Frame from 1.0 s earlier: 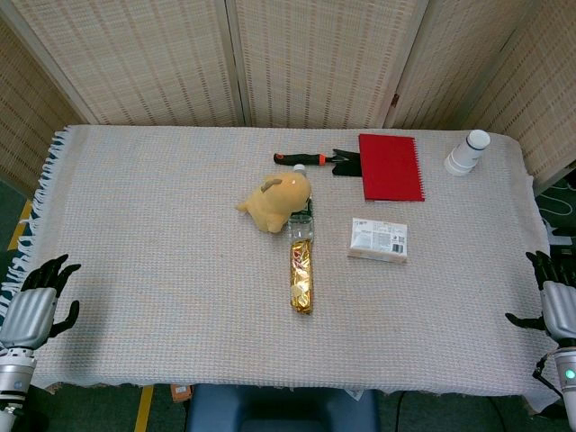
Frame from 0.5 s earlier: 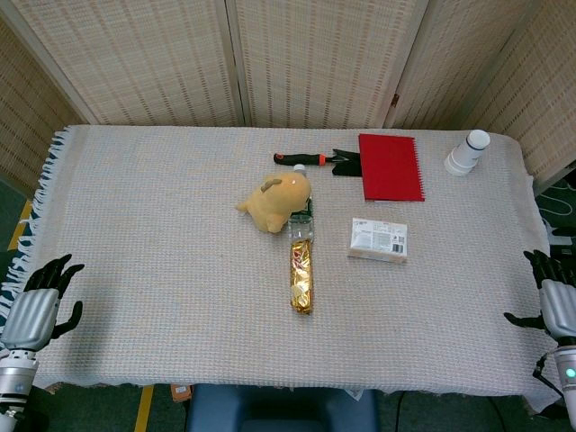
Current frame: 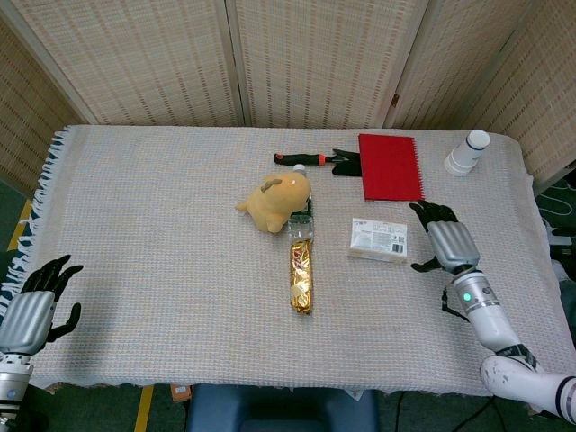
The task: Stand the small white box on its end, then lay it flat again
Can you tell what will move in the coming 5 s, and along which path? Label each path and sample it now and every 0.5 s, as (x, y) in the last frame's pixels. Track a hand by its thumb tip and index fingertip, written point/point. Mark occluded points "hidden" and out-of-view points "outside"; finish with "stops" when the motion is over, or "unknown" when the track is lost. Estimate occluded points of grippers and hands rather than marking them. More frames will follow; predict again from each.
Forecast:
small white box: (378, 240) (378, 240) (378, 240) (379, 242) (377, 244) (366, 236) (372, 229) (371, 241) (373, 246) (379, 248) (380, 246)
right robot hand: (411, 265)/(409, 204) (362, 261)/(357, 206) (359, 258)/(355, 207) (356, 259)/(352, 214) (354, 256)/(353, 219) (349, 246)/(353, 207) (366, 236)/(372, 198) (366, 249)/(369, 211) (370, 255)/(372, 218) (379, 260)/(381, 220) (380, 259)/(385, 210)

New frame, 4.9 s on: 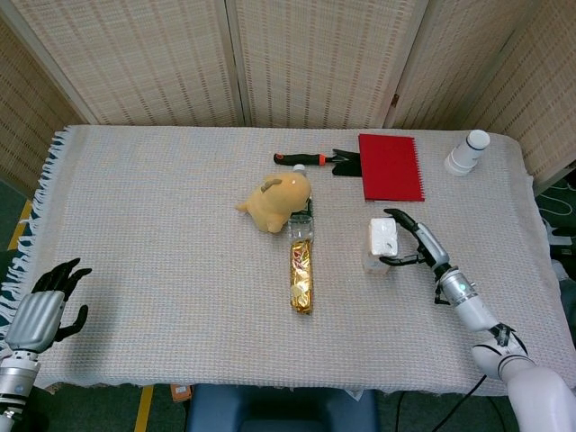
small white box: (380, 246) (383, 247) (383, 247) (383, 247) (383, 247) (383, 247) (383, 247) (383, 243) (387, 218) (379, 221) (363, 234)
left robot hand: (85, 306)/(92, 270) (84, 305)/(90, 269) (80, 304)/(85, 267) (76, 305)/(82, 267) stops
right robot hand: (379, 258)/(384, 211) (383, 261)/(390, 207) (392, 271)/(393, 207) (393, 253)/(383, 190) (377, 259)/(364, 199) (382, 259)/(372, 202) (381, 258)/(373, 209) (382, 253)/(380, 214) (394, 233)/(401, 193) (392, 237)/(399, 199) (381, 250)/(385, 214)

